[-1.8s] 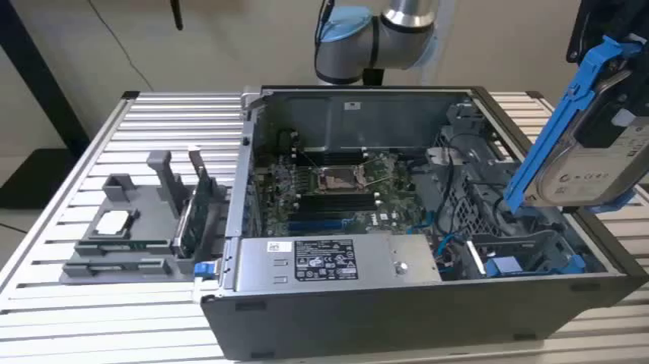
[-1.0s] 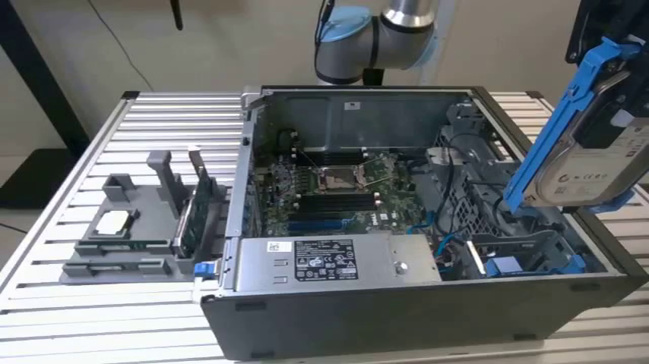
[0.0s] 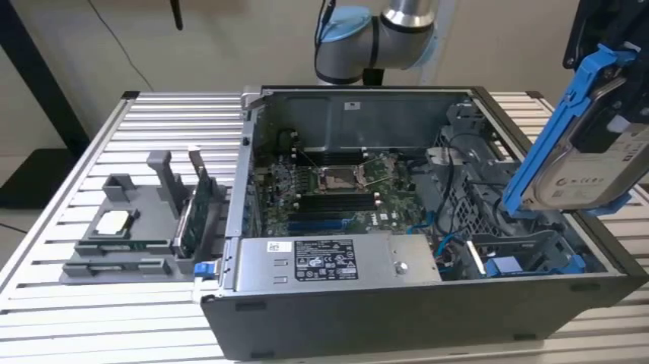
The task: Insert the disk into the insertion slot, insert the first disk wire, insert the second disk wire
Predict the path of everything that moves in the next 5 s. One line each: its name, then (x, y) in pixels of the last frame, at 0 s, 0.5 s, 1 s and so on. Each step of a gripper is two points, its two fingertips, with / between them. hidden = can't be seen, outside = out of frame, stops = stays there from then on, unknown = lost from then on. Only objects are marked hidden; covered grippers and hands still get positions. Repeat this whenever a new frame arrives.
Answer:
hard disk in blue caddy: (602, 140) (599, 146) (596, 152) (594, 157) (591, 162) (588, 167) (586, 172) (583, 175) (580, 179) (575, 185) (571, 188)
gripper: (569, 131)/(586, 148) (565, 137)/(582, 153) (561, 143)/(577, 160) (558, 150)/(574, 167) (554, 157)/(570, 174) (551, 162)/(566, 179) (551, 163)/(566, 180) (549, 166)/(563, 183) (544, 172)/(558, 189) (540, 178)/(554, 195) (537, 179)/(550, 197)

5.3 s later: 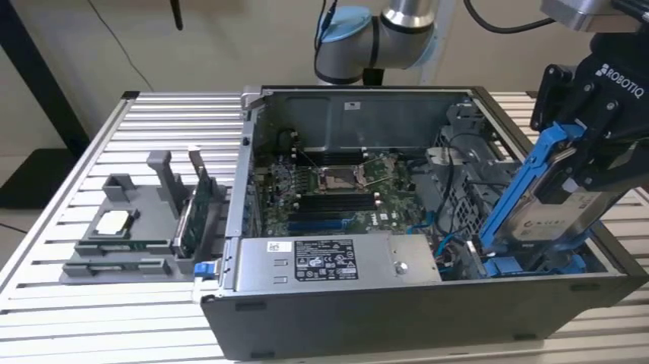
hard disk in blue caddy: (569, 190) (566, 194) (563, 197) (560, 200) (558, 201) (556, 203) (553, 206) (550, 209) (546, 212) (541, 220) (530, 236)
gripper: (535, 181)/(548, 199) (534, 184)/(546, 202) (531, 188)/(544, 205) (529, 190)/(541, 207) (526, 191)/(538, 208) (526, 193)/(537, 210) (523, 195)/(534, 212) (518, 200)/(529, 217) (514, 204)/(525, 221) stops

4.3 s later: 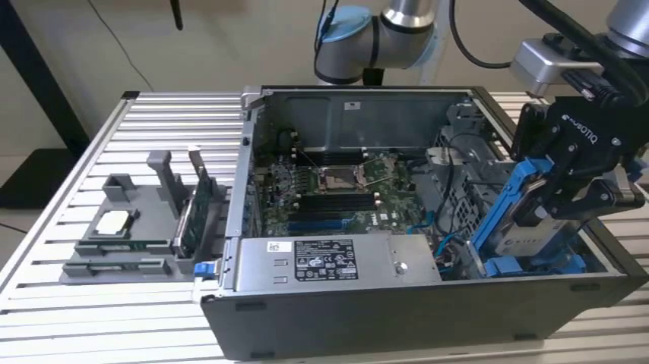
hard disk in blue caddy: (545, 213) (534, 230) (524, 246) (514, 263) stops
gripper: (514, 205)/(525, 221) (514, 204)/(525, 221) (513, 202)/(527, 224) (513, 201)/(527, 223) (515, 196)/(530, 218) (516, 192)/(530, 214) (515, 187)/(529, 209) (515, 185)/(529, 206) (513, 182)/(526, 202) stops

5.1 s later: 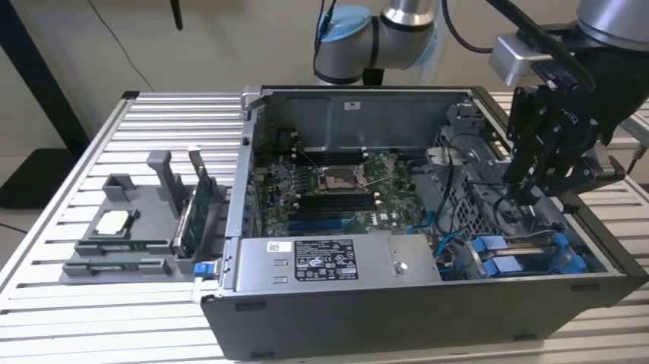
gripper: (511, 181)/(524, 201) (511, 181)/(524, 201) (511, 181)/(524, 201) (513, 184)/(521, 198) (512, 185)/(521, 199) (512, 185)/(521, 199) (514, 189)/(519, 196) (514, 189)/(518, 196) (514, 189)/(518, 196) (515, 190)/(519, 196) (519, 192)/(523, 198)

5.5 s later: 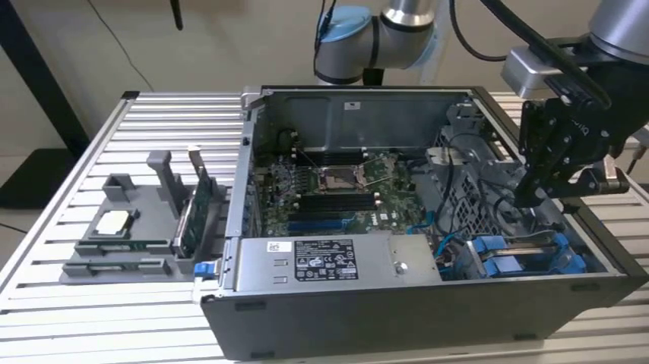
black disk cable: (497, 188) (502, 190) (507, 193) (509, 195) (511, 196) (512, 197) (512, 197) (513, 199) stops
gripper: (524, 196)/(528, 202) (531, 202)/(535, 208) (538, 209)/(542, 215) (542, 214)/(547, 221) (543, 215)/(547, 222) (543, 216)/(547, 222) (543, 219)/(547, 226) (541, 224)/(545, 230) (540, 226)/(544, 232) stops

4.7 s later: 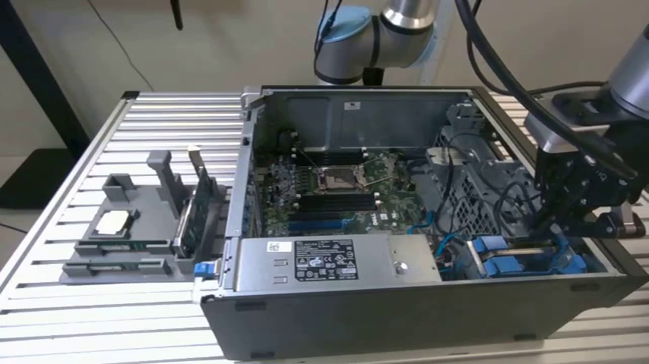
gripper: (539, 228)/(543, 235) (538, 229)/(542, 235) (537, 230)/(541, 236) (537, 230)/(541, 237) (535, 233)/(539, 239) (535, 233)/(539, 240) (534, 229)/(542, 241) (540, 220)/(548, 232) (543, 216)/(551, 228) stops

